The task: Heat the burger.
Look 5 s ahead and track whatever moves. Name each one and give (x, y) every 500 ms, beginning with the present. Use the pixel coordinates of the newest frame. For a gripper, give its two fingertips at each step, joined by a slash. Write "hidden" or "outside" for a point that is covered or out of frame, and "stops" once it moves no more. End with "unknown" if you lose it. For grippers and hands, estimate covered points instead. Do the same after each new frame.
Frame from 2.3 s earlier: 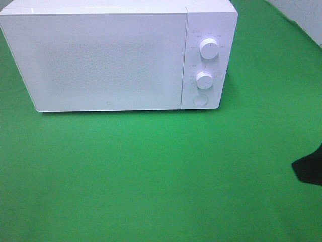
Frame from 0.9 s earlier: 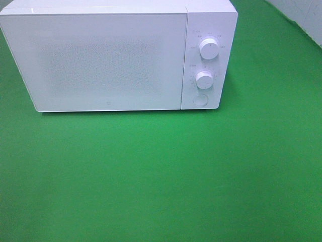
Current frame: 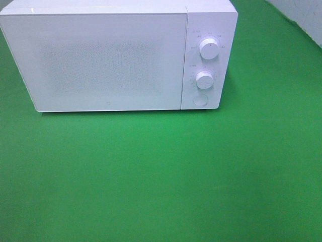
black robot gripper: outside outside (305, 65)/(308, 65) (286, 55)/(289, 54) (282, 77)/(286, 76) (251, 100)/(255, 99) (212, 97)/(216, 97) (212, 99)/(216, 100) (218, 107)/(219, 111) (221, 112)/(221, 115) (216, 110)/(216, 113)

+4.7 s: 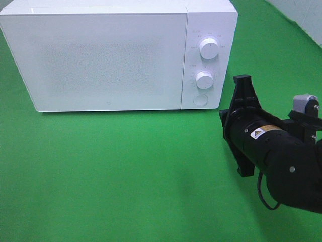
white microwave door: (102, 63) (102, 63) (102, 63) (102, 63) (102, 63) (102, 63) (102, 63) (102, 63) (95, 74) (75, 98) (58, 110)
black robot gripper: (222, 113)/(222, 116) (212, 108)/(212, 111) (201, 102)/(201, 106) (200, 99)/(200, 103) (201, 97)/(201, 101) (202, 98)/(202, 101) (201, 97)/(201, 101) stops

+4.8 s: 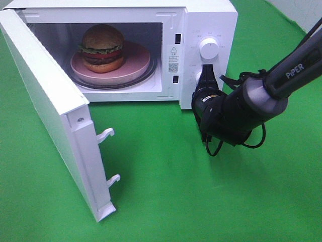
black robot gripper: (199, 97)/(199, 101) (200, 99)/(200, 103) (200, 101)/(200, 104) (193, 107)/(195, 110) (193, 123)/(197, 127) (204, 139)/(210, 145) (212, 147)/(217, 153) (215, 131)/(214, 146) (212, 110)/(211, 138) (191, 94)/(192, 123) (169, 85)/(171, 110)

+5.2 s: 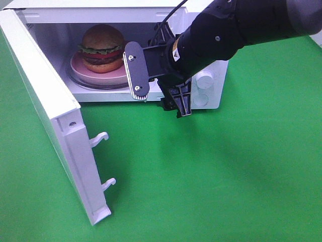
pink plate: (111, 63) (111, 63) (111, 63) (111, 63) (111, 63) (111, 63) (121, 62) (119, 65) (119, 65) (117, 70) (117, 75)
burger: (102, 49) (102, 49) (102, 49) (102, 49) (102, 49) (102, 49) (115, 47) (109, 49) (107, 50) (105, 56) (102, 61)
black robot gripper: (160, 81)/(162, 105) (144, 78)/(145, 101) (128, 76)/(129, 97) (120, 74)/(121, 95) (116, 74)/(116, 94) (118, 72)/(118, 91) (121, 77)/(121, 85) (122, 81)/(122, 88) (127, 83)/(128, 90) (131, 87)/(132, 94) (135, 94)/(136, 100)

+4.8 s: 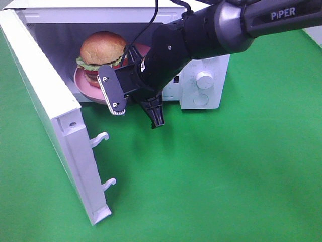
pink plate: (116, 74) (117, 78) (132, 87) (145, 97) (161, 113) (179, 126) (207, 132) (252, 133) (298, 130) (320, 141) (321, 156)
burger: (103, 59) (101, 64) (113, 83) (126, 94) (142, 106) (158, 117) (186, 122) (230, 120) (286, 111) (316, 119) (321, 128)
black robot gripper: (132, 91)/(133, 97) (139, 98)/(140, 105) (156, 110)/(158, 116) (171, 120)/(173, 127) (188, 138)/(189, 144) (208, 151)/(210, 158) (242, 159)/(244, 165) (286, 158)/(287, 165) (312, 154)/(312, 160) (321, 159)/(321, 166) (315, 164)/(316, 170)

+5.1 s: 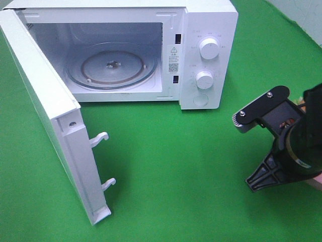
pink plate: (321, 159) (321, 156) (321, 159) (321, 170) stops
burger: (321, 129) (321, 134) hidden hidden (321, 147) stops
black robot gripper: (313, 164)/(314, 170) (309, 156)/(310, 163) (316, 156)/(316, 163) (310, 165)/(308, 171) (304, 162)/(292, 170) (292, 157)/(272, 168) (306, 155)/(283, 170) outside outside outside outside

